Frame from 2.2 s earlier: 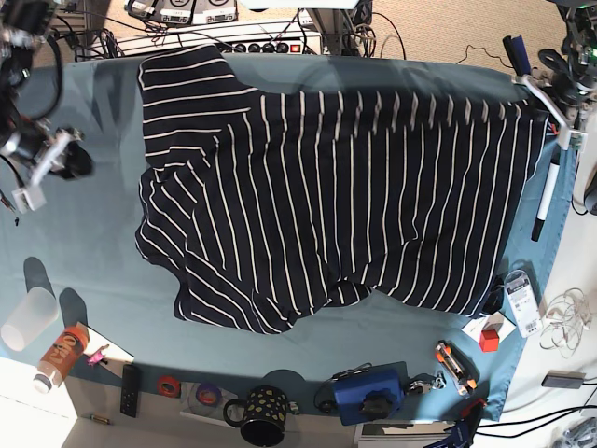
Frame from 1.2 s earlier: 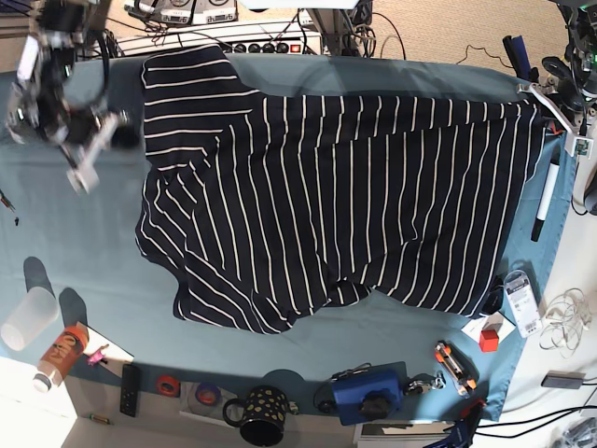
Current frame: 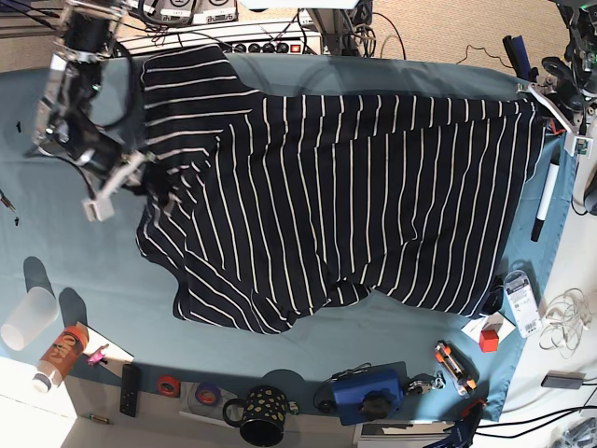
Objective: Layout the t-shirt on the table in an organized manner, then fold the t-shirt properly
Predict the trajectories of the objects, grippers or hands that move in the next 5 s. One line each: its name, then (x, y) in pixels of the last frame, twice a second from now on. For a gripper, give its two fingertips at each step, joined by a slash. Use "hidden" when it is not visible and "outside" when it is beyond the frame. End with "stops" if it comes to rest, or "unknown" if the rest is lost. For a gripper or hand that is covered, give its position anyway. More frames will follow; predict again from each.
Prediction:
navy striped t-shirt: (328, 194) (327, 193) (320, 183) (315, 177) (315, 177) (315, 177) (315, 178) (309, 182) (300, 185) stops
robot's right gripper: (171, 177)/(155, 179) (168, 171)/(166, 171) (127, 95)/(124, 96) (110, 73)/(95, 78) (57, 215)/(42, 220) (137, 253)/(124, 256) (183, 241)/(178, 243) (122, 269)/(120, 269) (91, 256)/(90, 256) (113, 246)/(104, 245) (62, 304)/(46, 303)

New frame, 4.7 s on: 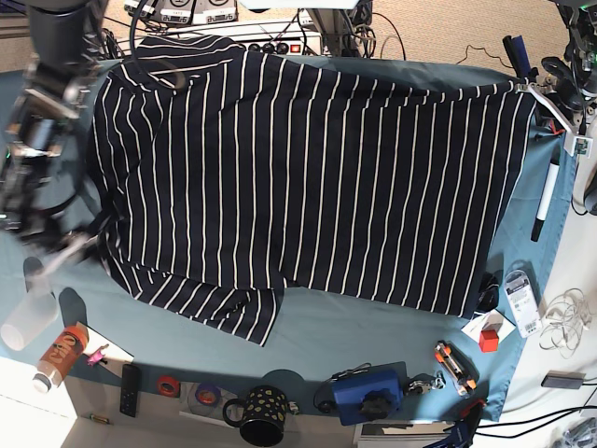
robot's left gripper: (560, 129)/(544, 127) (560, 131)/(544, 130) (561, 134)/(544, 133) (561, 134)/(544, 133) (559, 145)/(542, 142) (552, 135)/(535, 130) (564, 85)/(547, 78) (583, 65)/(566, 60) (584, 69)/(567, 63) stops
robot's right gripper: (109, 248)/(95, 247) (107, 314)/(90, 315) (147, 285)/(135, 288) (95, 299)/(94, 299) (100, 316)/(94, 316) (40, 308)/(37, 308) (56, 173)/(54, 171) (127, 52)/(123, 53) (136, 22)/(121, 27) (144, 40)/(129, 43) (148, 57)/(132, 61)

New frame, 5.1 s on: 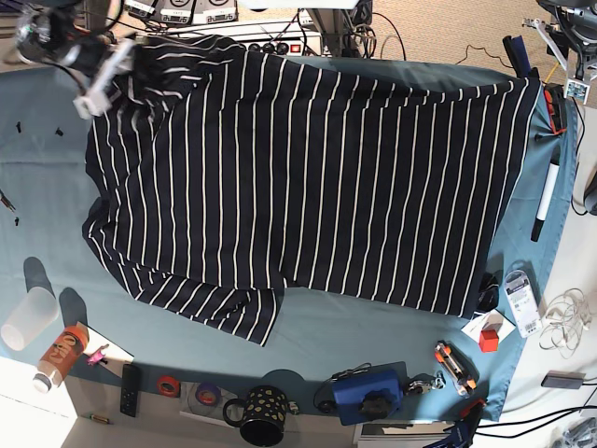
navy striped t-shirt: (298, 185) (298, 185) (298, 185) (298, 185) (298, 185) (298, 185) (298, 185) (298, 185) (296, 192) (292, 208) (286, 227)
robot's left gripper: (585, 71)/(567, 66) (572, 71)/(554, 65) (540, 107)/(513, 98) (544, 105)/(521, 88) (518, 104)/(500, 83) (529, 97)/(527, 95) (529, 104)/(515, 94) (516, 106)/(515, 105) (524, 125)/(522, 124) (509, 155)/(507, 154) (508, 204)/(507, 203)
robot's right gripper: (161, 58)/(145, 63) (176, 55)/(174, 56) (146, 59)/(144, 59) (146, 59)/(144, 59) (146, 59)/(144, 59) (147, 61)/(146, 61) (148, 61)/(146, 62) (148, 61)/(146, 62) (119, 88)/(118, 88) (119, 129)/(118, 130) (110, 175)/(108, 175)

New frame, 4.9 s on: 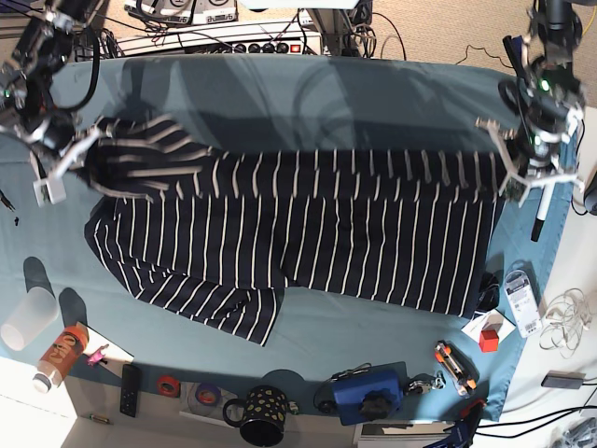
robot's left gripper: (516, 197)/(514, 196) (507, 227)/(505, 226) (484, 262)/(482, 261) (481, 268)/(479, 267) (498, 282)/(477, 274) (560, 233)/(537, 227) (595, 197)/(573, 193) (594, 198)/(572, 194) (548, 193)/(527, 190) (534, 207)/(518, 210) (504, 207)/(489, 210)
robot's right gripper: (111, 164)/(110, 165) (133, 185)/(132, 185) (129, 199)/(127, 199) (134, 199)/(133, 199) (112, 218)/(101, 218) (80, 161)/(67, 160) (110, 135)/(96, 131) (135, 158)/(120, 155) (144, 166)/(128, 165) stops

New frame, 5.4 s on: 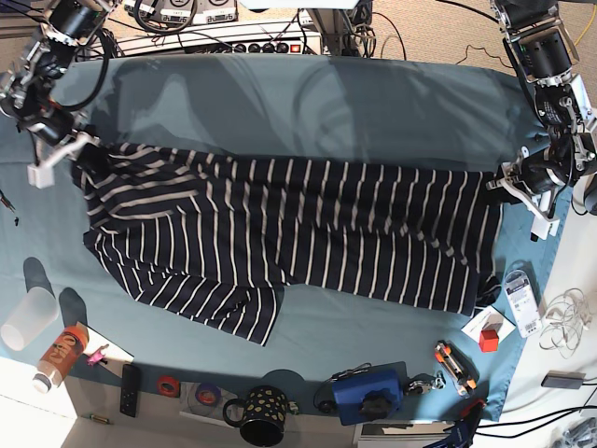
navy striped t-shirt: (281, 231) (278, 212) (275, 192) (276, 175) (277, 169) stops
robot's left gripper: (490, 199)/(489, 200) (490, 173)/(489, 174) (493, 137)/(491, 137) (500, 112)/(498, 112) (513, 107)/(502, 106) (531, 126)/(514, 121) (544, 127)/(527, 123) outside outside outside outside
robot's right gripper: (113, 160)/(111, 160) (100, 154)/(99, 154) (92, 113)/(91, 113) (95, 96)/(94, 96) (96, 96)/(94, 96) (61, 118)/(51, 118) (59, 128)/(50, 128) (75, 135)/(64, 139) (121, 107)/(111, 112) (113, 133)/(112, 133) (116, 184)/(116, 184)

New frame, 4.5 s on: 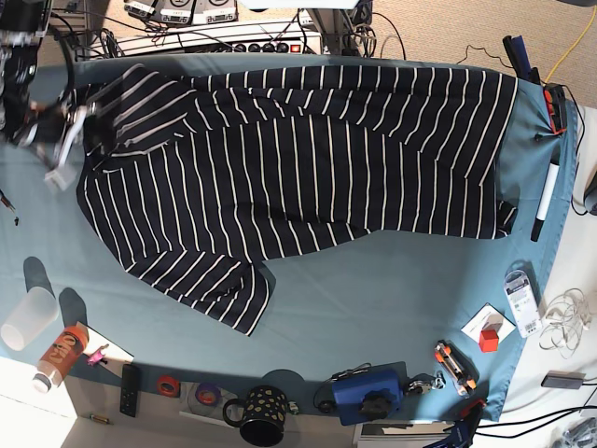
robot's left gripper: outside outside outside (513, 150)/(496, 142) (488, 176)/(470, 164) (498, 179)/(480, 167) (487, 174)/(469, 163) (479, 169)/(479, 169) (501, 188)/(500, 188) (519, 199)/(499, 195) (532, 206)/(508, 201)
robot's right gripper: (113, 128)/(113, 128) (113, 181)/(112, 181) (138, 204)/(137, 204) (119, 207)/(118, 207) (131, 197)/(125, 197) (131, 197)/(125, 197) (131, 197)/(125, 197) (129, 197)/(128, 197) (126, 196)/(125, 196) (134, 187)/(125, 187) (81, 205)/(72, 204)

